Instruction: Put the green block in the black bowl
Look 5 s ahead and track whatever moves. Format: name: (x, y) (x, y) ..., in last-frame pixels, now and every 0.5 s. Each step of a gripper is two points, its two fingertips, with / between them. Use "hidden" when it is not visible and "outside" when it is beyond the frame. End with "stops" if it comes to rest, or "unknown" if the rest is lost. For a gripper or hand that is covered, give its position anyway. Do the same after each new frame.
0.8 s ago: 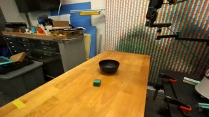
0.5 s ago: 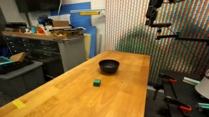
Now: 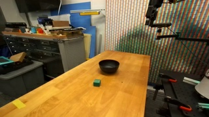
gripper: (150, 26)/(147, 26) (148, 29)/(146, 29) (138, 34)/(136, 35) (130, 44)/(129, 47) (119, 53)/(118, 58) (111, 61)/(110, 67) (106, 67)/(106, 73) (103, 72)/(103, 79) (101, 77)/(101, 85) (99, 79)/(99, 87) (96, 81)/(96, 88)

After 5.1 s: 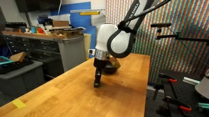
green block: (97, 84) (97, 84) (95, 79) (95, 65) (100, 57) (106, 60) (108, 64) (108, 66) stops
gripper: (96, 81)/(96, 87) (96, 82)/(95, 86) (94, 77)/(93, 81) (94, 64)/(93, 66) (101, 55)/(99, 57) (106, 59)/(104, 60) (108, 62)/(106, 64) (109, 65)/(106, 67) (109, 60)/(104, 63) (112, 53)/(107, 56) (116, 49)/(112, 52)

